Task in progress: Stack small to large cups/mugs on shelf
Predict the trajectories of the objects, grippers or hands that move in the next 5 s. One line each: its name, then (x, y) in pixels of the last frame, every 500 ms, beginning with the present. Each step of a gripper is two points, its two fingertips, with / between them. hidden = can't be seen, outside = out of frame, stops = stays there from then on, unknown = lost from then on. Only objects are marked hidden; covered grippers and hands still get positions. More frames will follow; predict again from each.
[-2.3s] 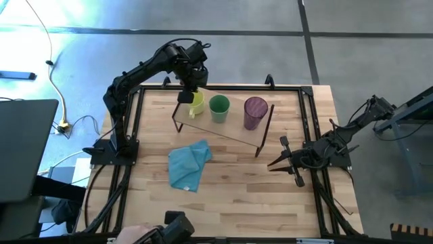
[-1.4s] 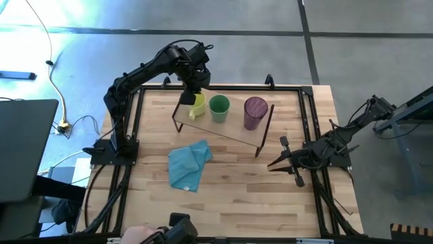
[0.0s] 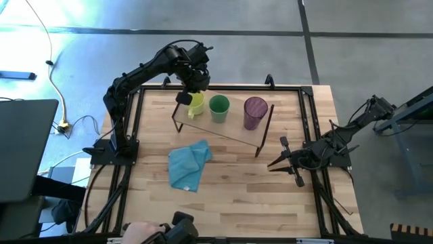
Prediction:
robot's left gripper: (199, 91)/(199, 91) (200, 91)/(199, 92) (200, 90)/(199, 91) (200, 91)/(199, 93) (199, 89)/(198, 91) (201, 91)/(200, 92) (200, 90)/(200, 92) (202, 87)/(201, 89) (199, 70)/(199, 72) (187, 87)/(187, 89) (134, 95)/(133, 98)
robot's right gripper: (269, 171)/(267, 167) (269, 171)/(267, 167) (269, 171)/(267, 167) (269, 171)/(268, 167) (269, 171)/(268, 167) (269, 171)/(268, 167) (269, 172)/(268, 168) (270, 173)/(268, 169) (270, 173)/(268, 170) (267, 170)/(266, 166) (279, 166)/(278, 161)

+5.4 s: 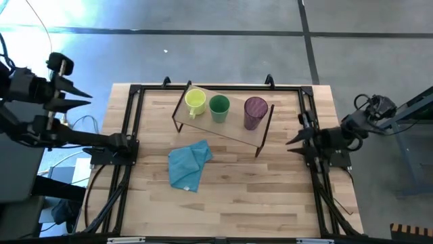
robot's left gripper: (96, 97)/(95, 101) (94, 98)/(93, 102) (104, 80)/(105, 82) (107, 89)/(108, 92) (121, 101)/(121, 104) (142, 115)/(142, 118) (159, 123)/(159, 126) (155, 127)/(155, 129) (155, 128)/(155, 131) (156, 130)/(155, 133) (158, 131)/(158, 133)
robot's right gripper: (288, 151)/(286, 146) (292, 138)/(291, 133) (296, 132)/(296, 128) (311, 120)/(310, 116) (305, 132)/(305, 128) (304, 147)/(302, 144) (297, 156)/(295, 152) (295, 158)/(294, 154) (295, 165)/(293, 161) (286, 167)/(284, 164) (279, 158)/(278, 155)

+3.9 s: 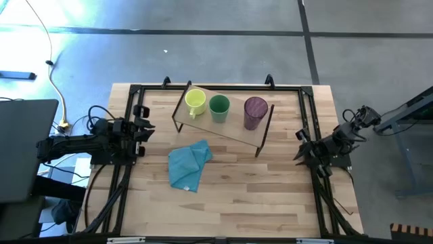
robot's left gripper: (155, 128)/(155, 130) (155, 130)/(155, 133) (158, 131)/(158, 133) (160, 131)/(160, 134) (161, 131)/(160, 134) (161, 131)/(160, 134) (165, 132)/(164, 134) (164, 121)/(163, 123) (172, 127)/(172, 129) (172, 130)/(172, 132) (168, 134)/(167, 136)
robot's right gripper: (295, 165)/(293, 161) (290, 166)/(288, 163) (280, 160)/(278, 157) (279, 159)/(278, 156) (275, 147)/(274, 144) (275, 143)/(275, 140) (274, 140)/(274, 137) stops

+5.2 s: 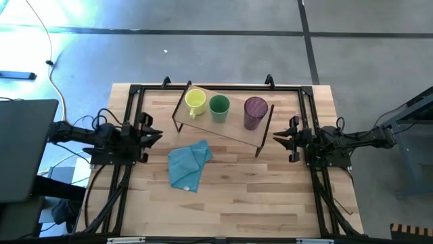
robot's left gripper: (163, 133)/(163, 135) (158, 133)/(158, 136) (157, 143)/(156, 145) (158, 153)/(157, 156) (158, 152)/(156, 154) (160, 141)/(159, 144) (164, 142)/(163, 145) (169, 141)/(169, 143) (168, 143)/(168, 145) (168, 143)/(167, 145) (170, 139)/(170, 141)

